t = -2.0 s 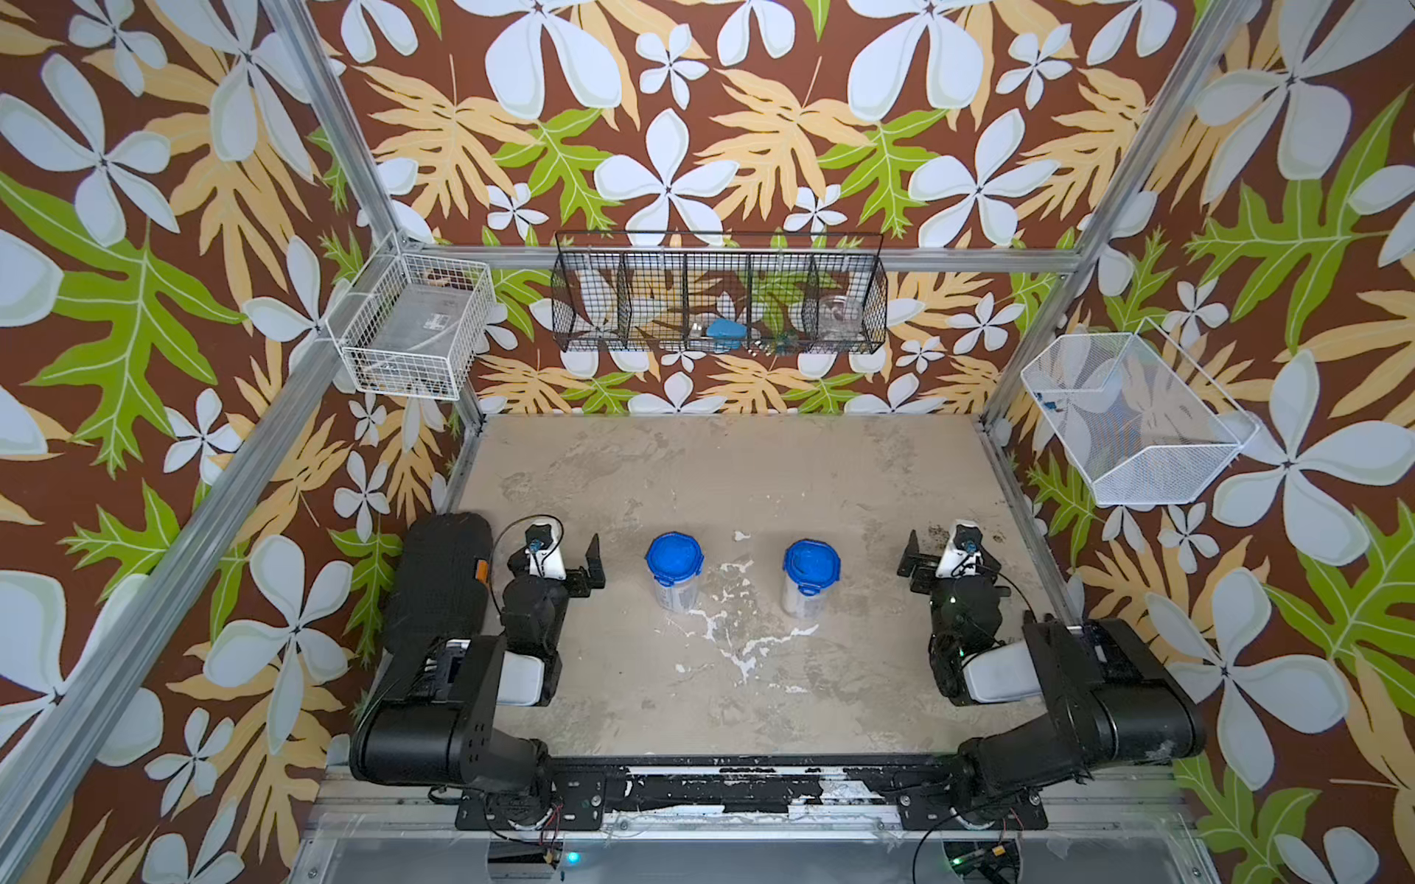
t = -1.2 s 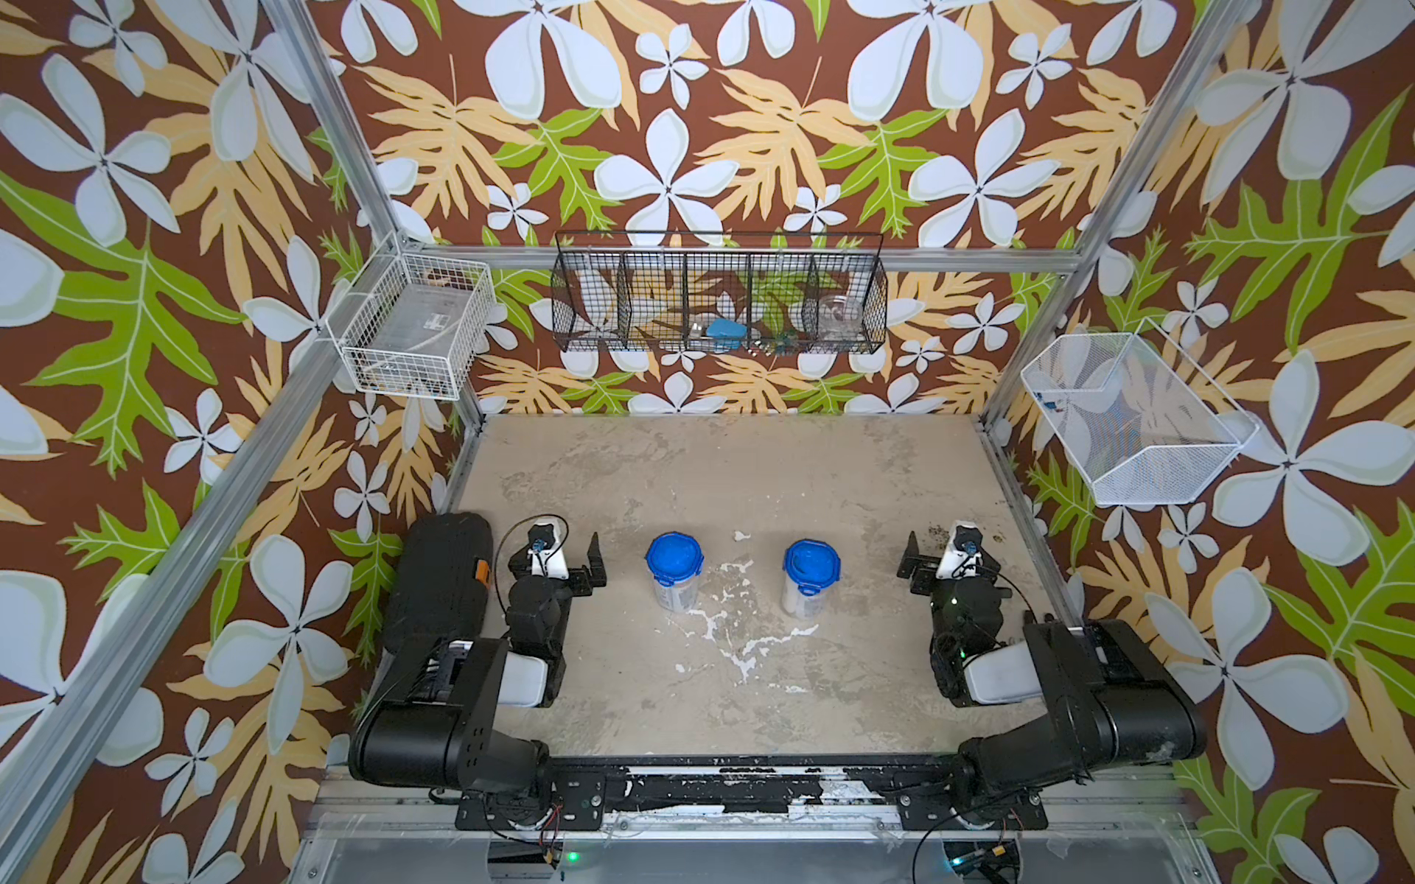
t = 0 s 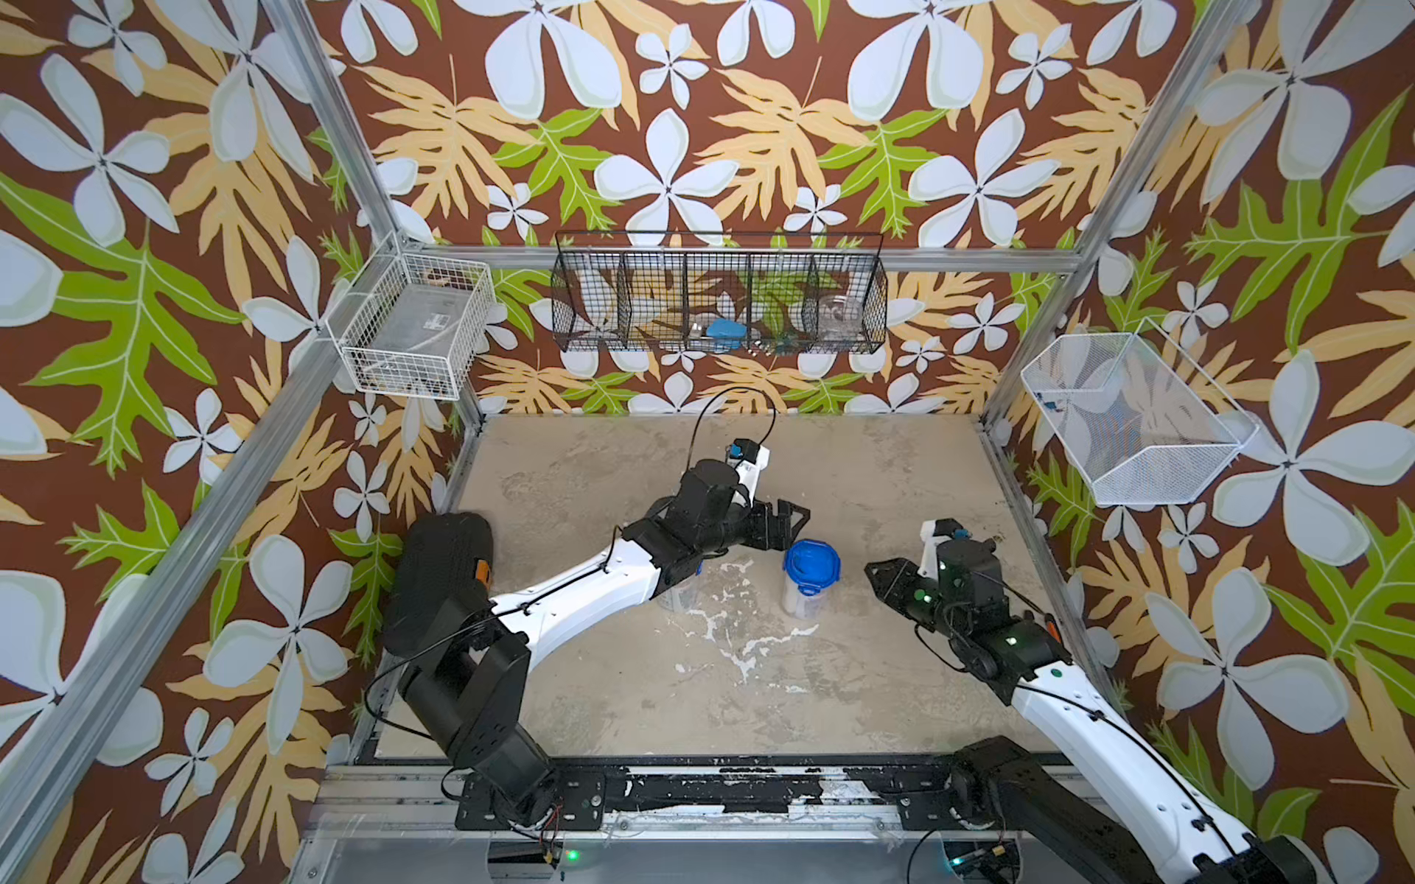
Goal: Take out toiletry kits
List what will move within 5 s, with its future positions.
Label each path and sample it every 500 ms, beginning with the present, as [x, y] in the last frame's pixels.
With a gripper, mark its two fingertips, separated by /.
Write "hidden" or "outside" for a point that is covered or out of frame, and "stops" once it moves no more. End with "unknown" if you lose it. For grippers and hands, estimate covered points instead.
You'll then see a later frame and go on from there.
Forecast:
robot's left gripper: [768, 507]/[809, 515] [790, 540]/[822, 549] [781, 550]/[813, 559] [781, 558]/[813, 566] [780, 560]/[813, 566] [783, 533]/[826, 542] [778, 554]/[816, 562] [780, 557]/[816, 564] [785, 558]/[820, 565] stops
robot's right gripper: [866, 567]/[876, 573] [840, 571]/[842, 573] [839, 580]/[851, 588] [828, 577]/[847, 588] [845, 562]/[862, 571] [855, 555]/[862, 570] [842, 551]/[844, 568] [834, 549]/[833, 564] [835, 551]/[834, 561] [841, 547]/[841, 557] [847, 537]/[844, 552]

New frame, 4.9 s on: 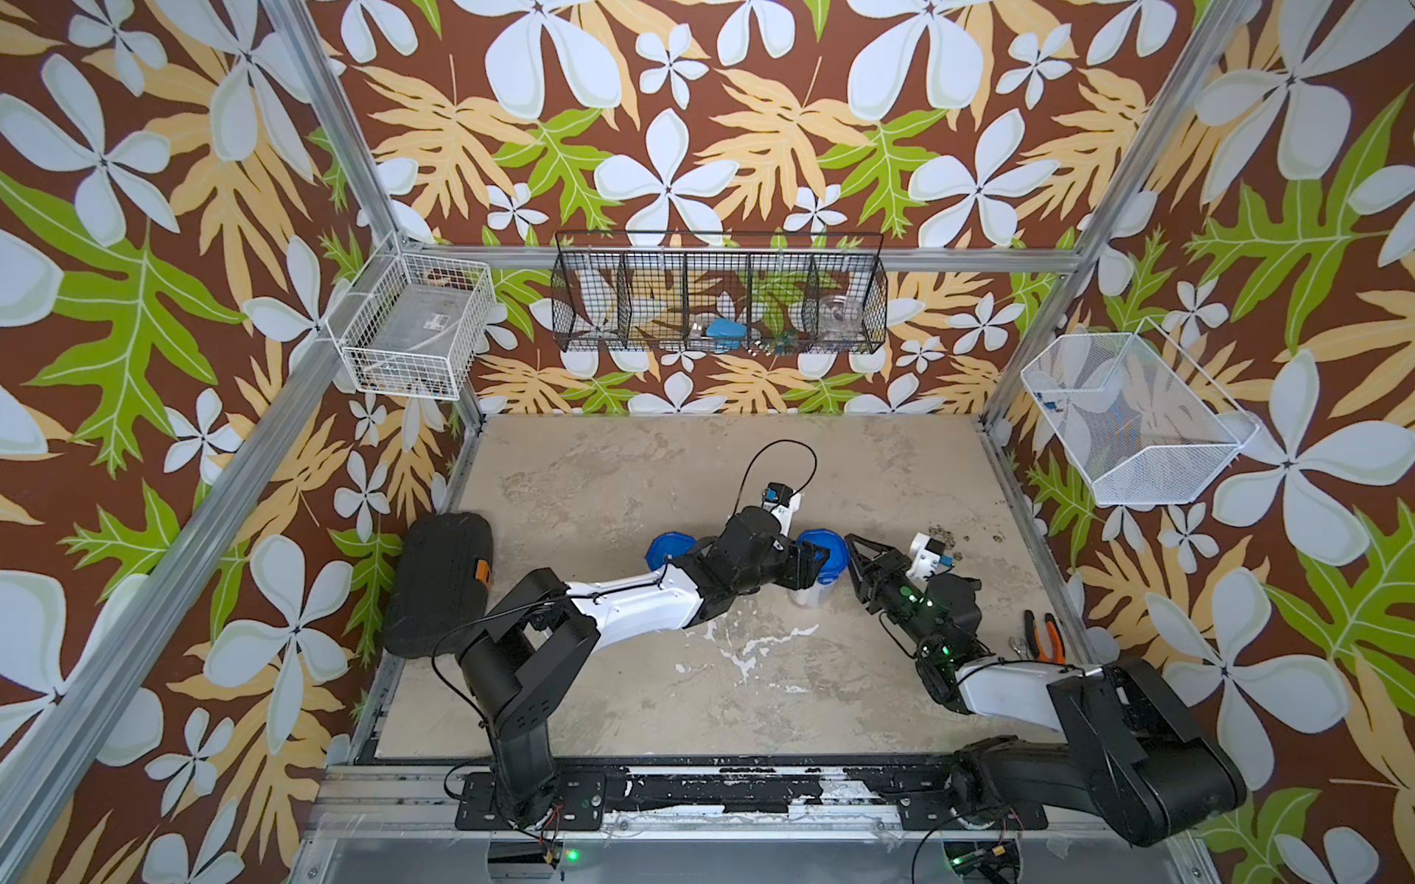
robot's right gripper: [847, 537]/[845, 551] [846, 544]/[842, 557] [845, 530]/[844, 545] [870, 518]/[884, 534] [859, 549]/[880, 560] [843, 532]/[864, 541] [817, 520]/[839, 525] [846, 500]/[864, 506] [848, 536]/[852, 551] [847, 540]/[844, 553] [847, 534]/[846, 539]

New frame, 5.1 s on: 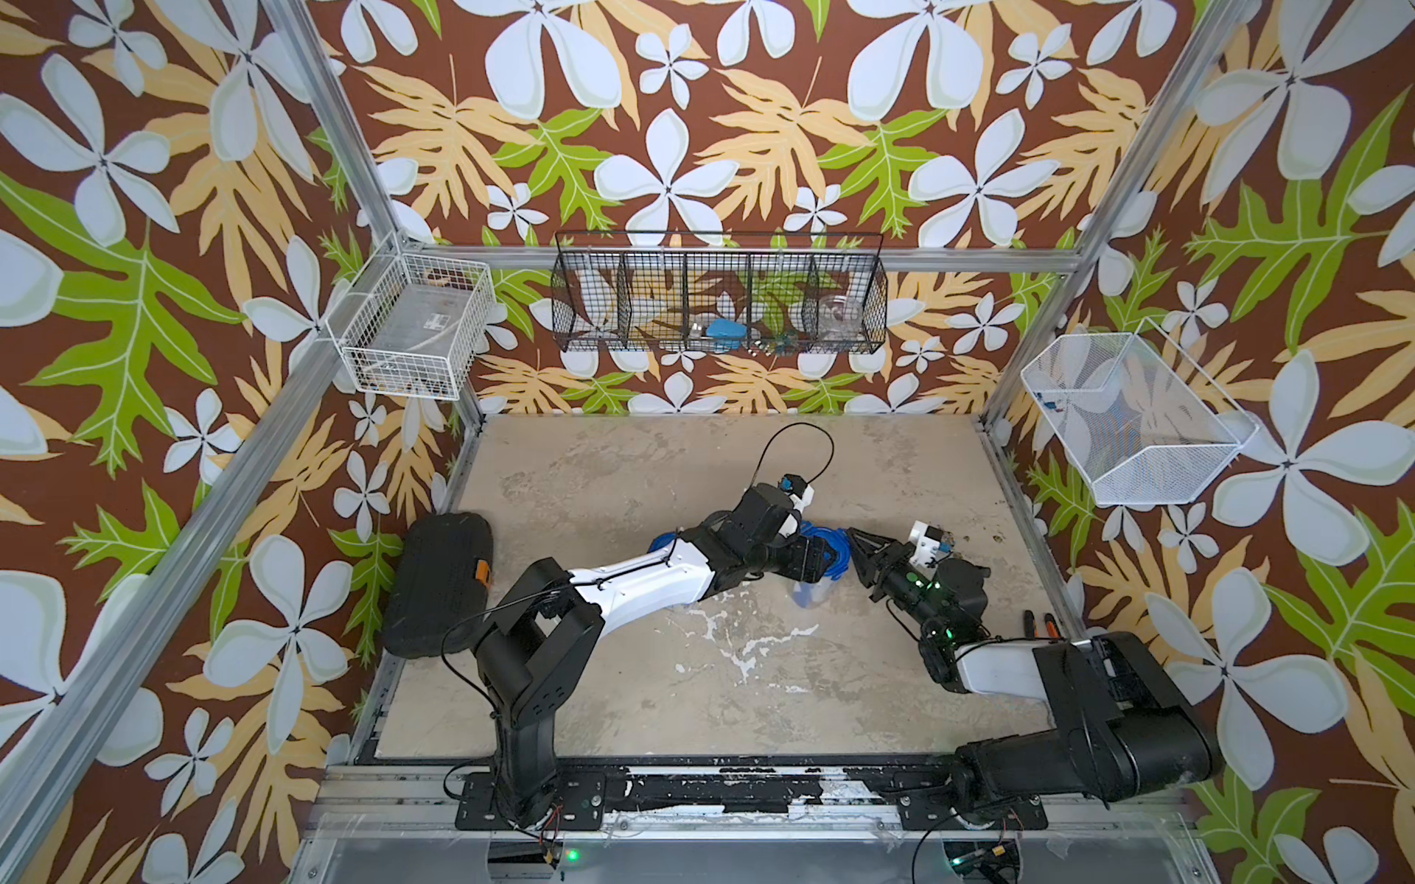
robot's left gripper: [795, 553]/[830, 563] [786, 542]/[830, 553] [783, 557]/[824, 566] [800, 574]/[839, 583] [809, 583]/[849, 592] [767, 552]/[813, 560] [781, 522]/[824, 533] [790, 546]/[830, 559] stops
robot's right gripper: [848, 530]/[846, 537] [865, 504]/[875, 518] [852, 541]/[870, 551] [836, 527]/[858, 534] [827, 521]/[853, 527] [862, 506]/[885, 515] [869, 554]/[887, 569] [857, 550]/[861, 568] [851, 546]/[853, 566] [858, 542]/[859, 561] [848, 540]/[847, 556]

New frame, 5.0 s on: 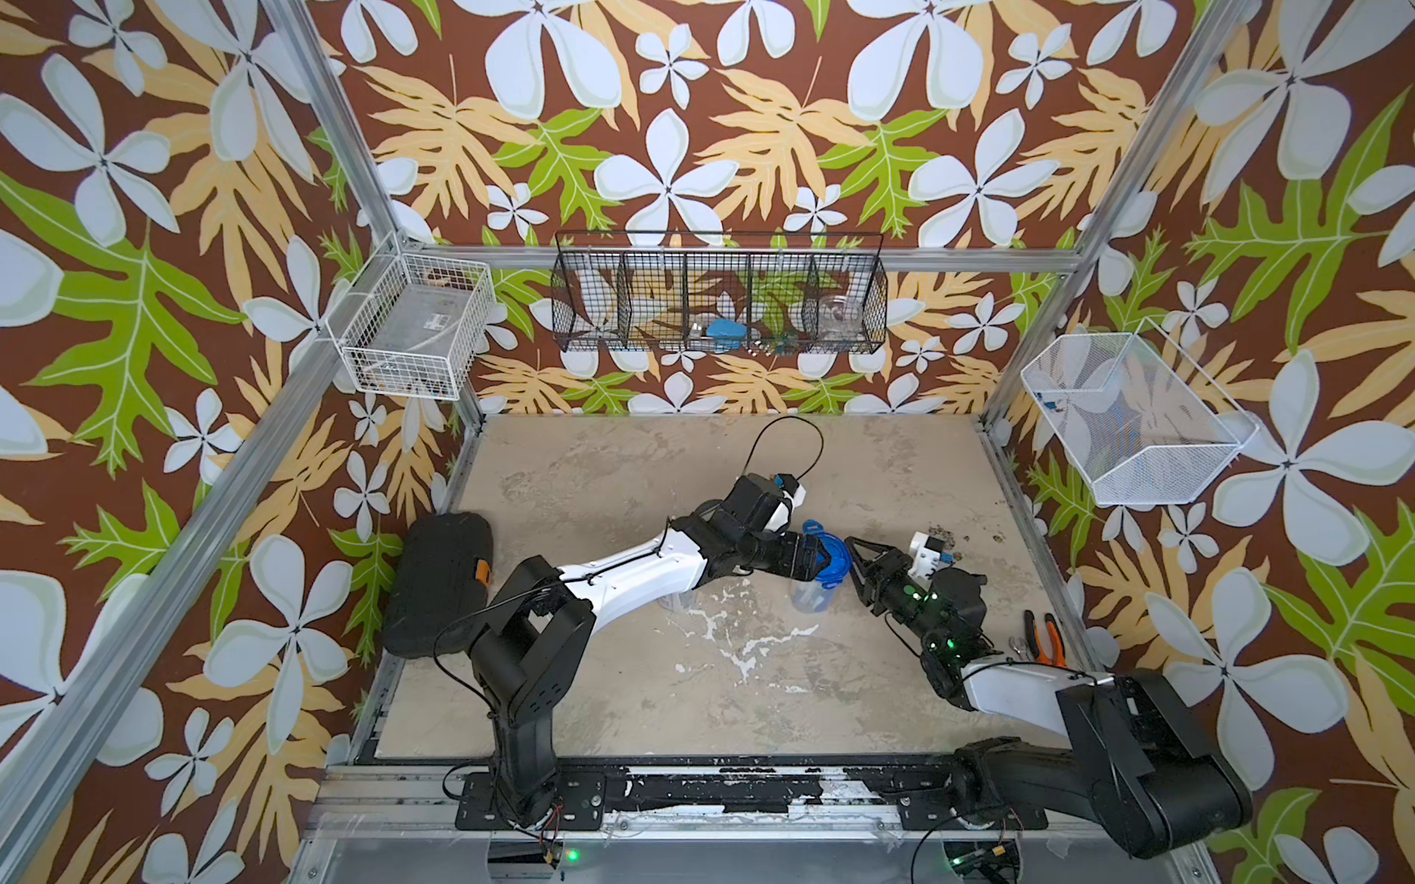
blue clip-on lid: [820, 557] [816, 561] [818, 562] [813, 552] [820, 556] [832, 565] [884, 618] [893, 631] [859, 632] [832, 632] [823, 632]
robot's left gripper: [789, 553]/[828, 562] [793, 551]/[830, 561] [799, 546]/[834, 559] [781, 527]/[825, 541] [785, 541]/[827, 552] [805, 530]/[846, 542] [842, 562]/[882, 580] [776, 503]/[816, 505] [767, 529]/[803, 527] stops
robot's right gripper: [847, 540]/[846, 556] [846, 540]/[844, 549] [851, 533]/[850, 542] [851, 521]/[855, 539] [840, 522]/[845, 540] [869, 544]/[881, 561] [912, 581]/[930, 600] [902, 584]/[915, 594] [874, 622]/[887, 631] [837, 642]/[850, 650] [855, 606]/[862, 610]

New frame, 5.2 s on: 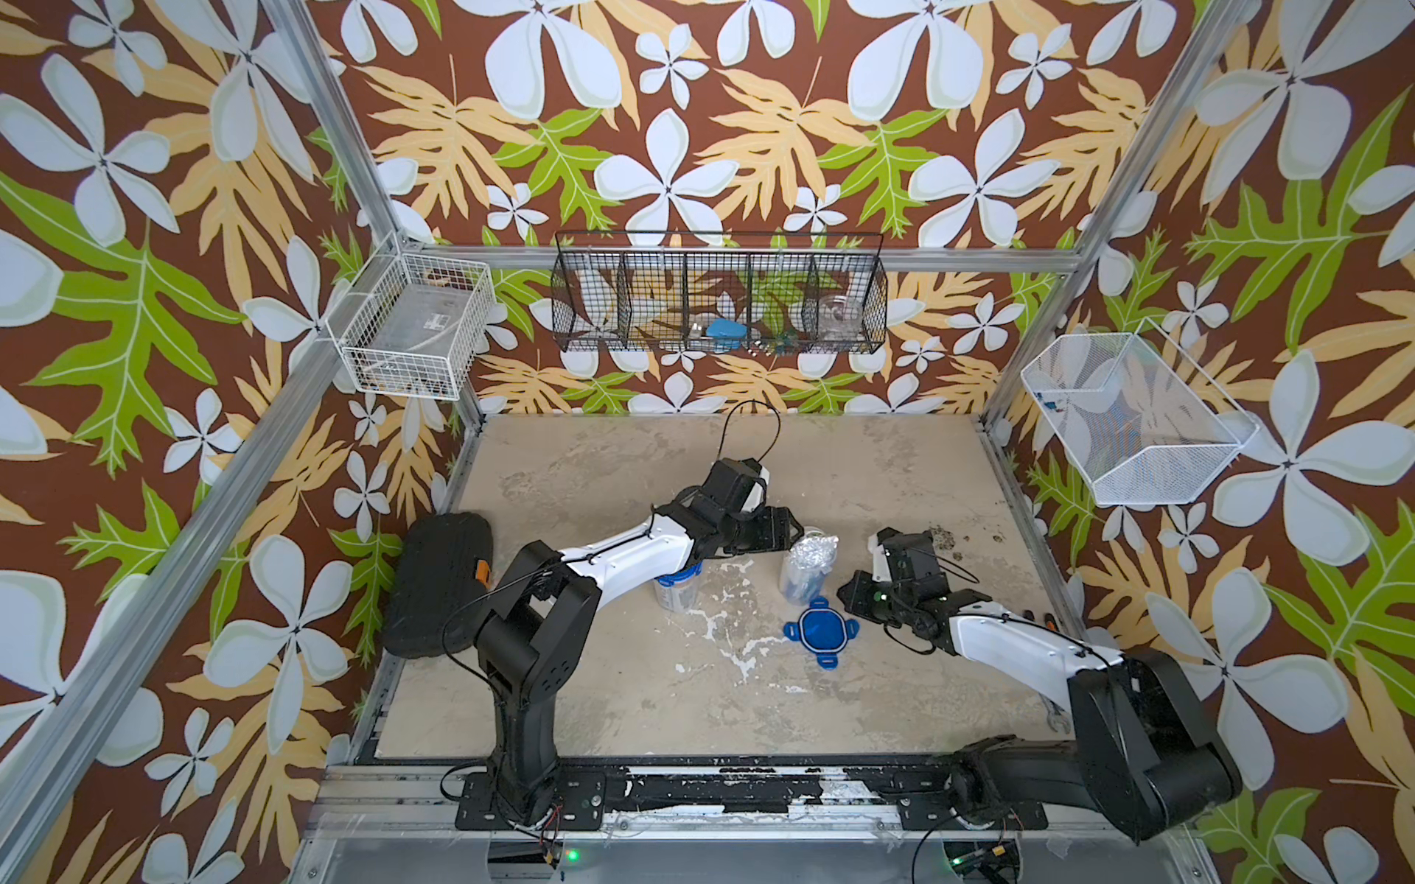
blue clip-on lid: [823, 632] [823, 636] [830, 655] [838, 674] [838, 674] [838, 674] [839, 675] [836, 675] [828, 675] stops
clear plastic container: [807, 570] [807, 570] [807, 570] [807, 570] [805, 570] [811, 575] [834, 585] [865, 579] [875, 570] [882, 561] [887, 555]
plastic-wrapped toiletry kit: [809, 568] [809, 568] [809, 568] [808, 568] [806, 568] [811, 575] [836, 597] [880, 633] [882, 643] [875, 639] [873, 634]
robot's left gripper: [769, 538]/[802, 534] [771, 541]/[803, 537] [772, 540]/[803, 537] [769, 538]/[799, 532] [774, 538]/[804, 532] [775, 541]/[805, 535] [811, 554]/[844, 552] [838, 580]/[871, 582] [829, 575]/[865, 580] [821, 564]/[862, 570] [802, 527]/[844, 533]
robot's right gripper: [837, 594]/[843, 596] [831, 638]/[839, 640] [830, 674]/[838, 676] [824, 598]/[859, 595] [796, 577]/[839, 564] [785, 563]/[820, 552] [823, 579]/[860, 572] [863, 605]/[903, 603] [851, 618]/[905, 616] [842, 646]/[899, 651] [851, 673]/[898, 680]

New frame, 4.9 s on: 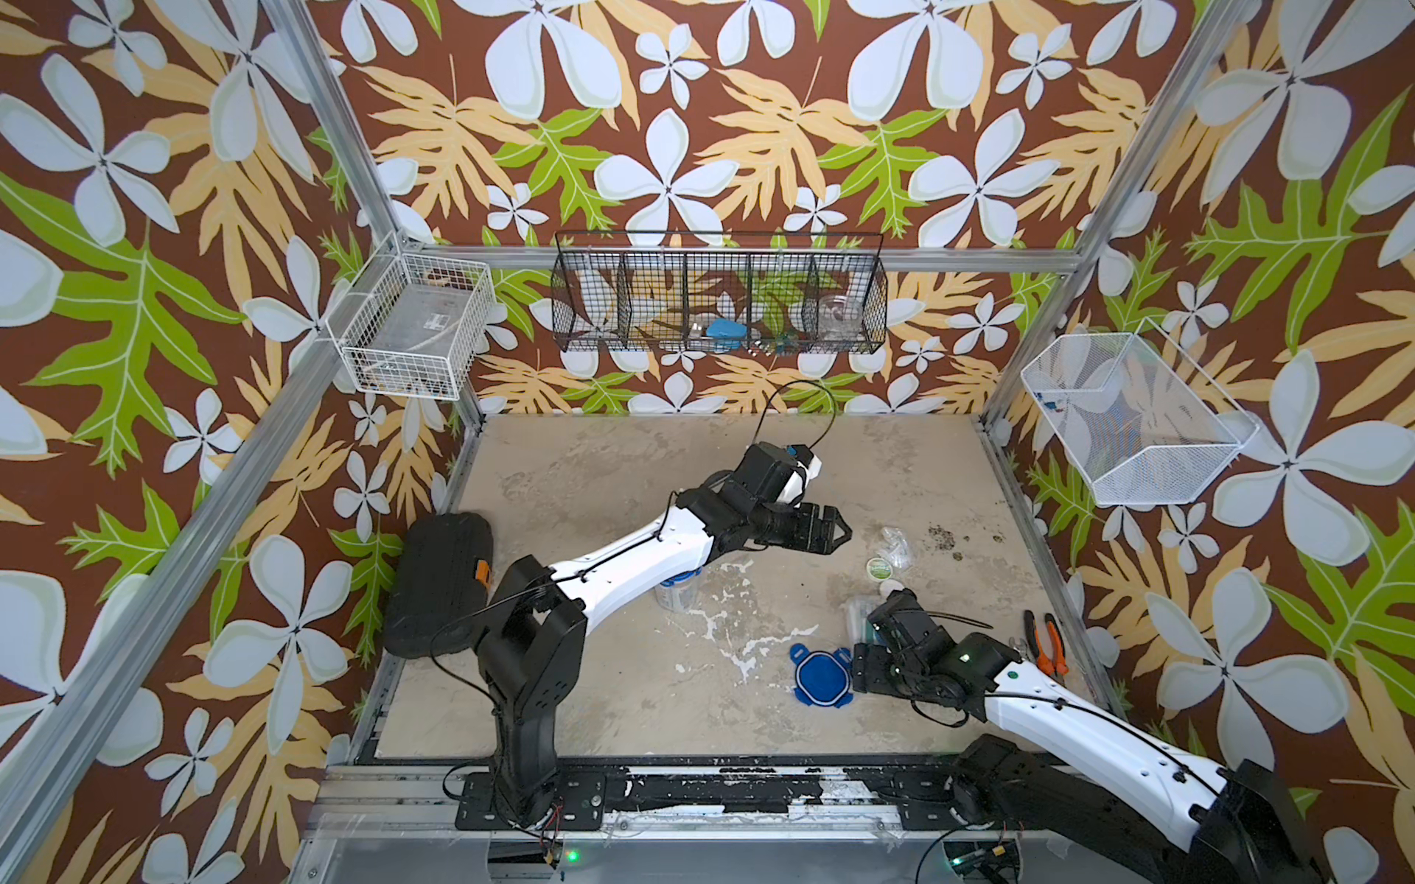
robot's left gripper: [809, 530]/[851, 535] [761, 528]/[803, 531] [750, 539]/[790, 542] [744, 547]/[783, 550] [743, 551]/[781, 553] [743, 560]/[779, 562] stops
robot's right gripper: [852, 670]/[899, 677] [855, 674]/[895, 679] [859, 676]/[898, 681] [872, 672]/[914, 674] [875, 666]/[917, 672] [882, 667]/[924, 672] [866, 680]/[915, 681] [875, 659]/[912, 665] [861, 673]/[902, 682] [860, 669]/[898, 678] [869, 683]/[911, 689]

